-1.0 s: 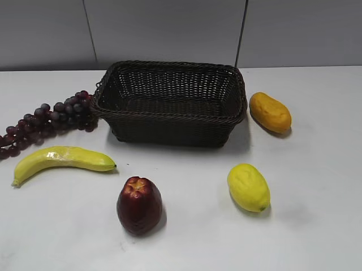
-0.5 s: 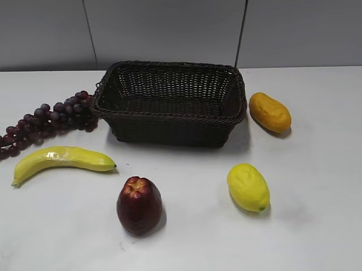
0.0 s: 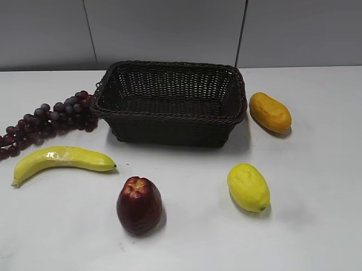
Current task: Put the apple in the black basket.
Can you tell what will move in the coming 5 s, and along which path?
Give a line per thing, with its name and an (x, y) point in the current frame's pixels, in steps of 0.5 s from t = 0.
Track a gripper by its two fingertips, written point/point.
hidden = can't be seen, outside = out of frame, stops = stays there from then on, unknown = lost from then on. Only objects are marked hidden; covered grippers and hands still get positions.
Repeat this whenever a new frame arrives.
dark red apple: (140, 205) (140, 205) (140, 205) (140, 205) (139, 205) (137, 204) (135, 203) (133, 172) (147, 82) (168, 80) (179, 101)
robot's left gripper: outside outside outside (67, 152)/(96, 171) (116, 164)/(142, 184) (122, 181)/(147, 202) (123, 188)/(146, 208) (121, 165)/(144, 186) (134, 48)/(156, 69) (159, 62)/(178, 78) (170, 93)/(188, 107)

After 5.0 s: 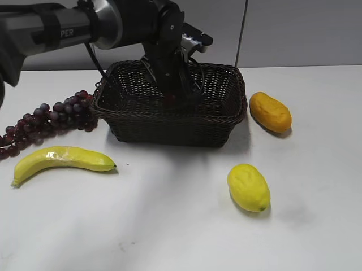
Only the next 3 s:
robot's left gripper: (170, 93)/(188, 107) (163, 68)/(187, 84) (66, 32)/(95, 41) outside/(6, 73) outside outside outside

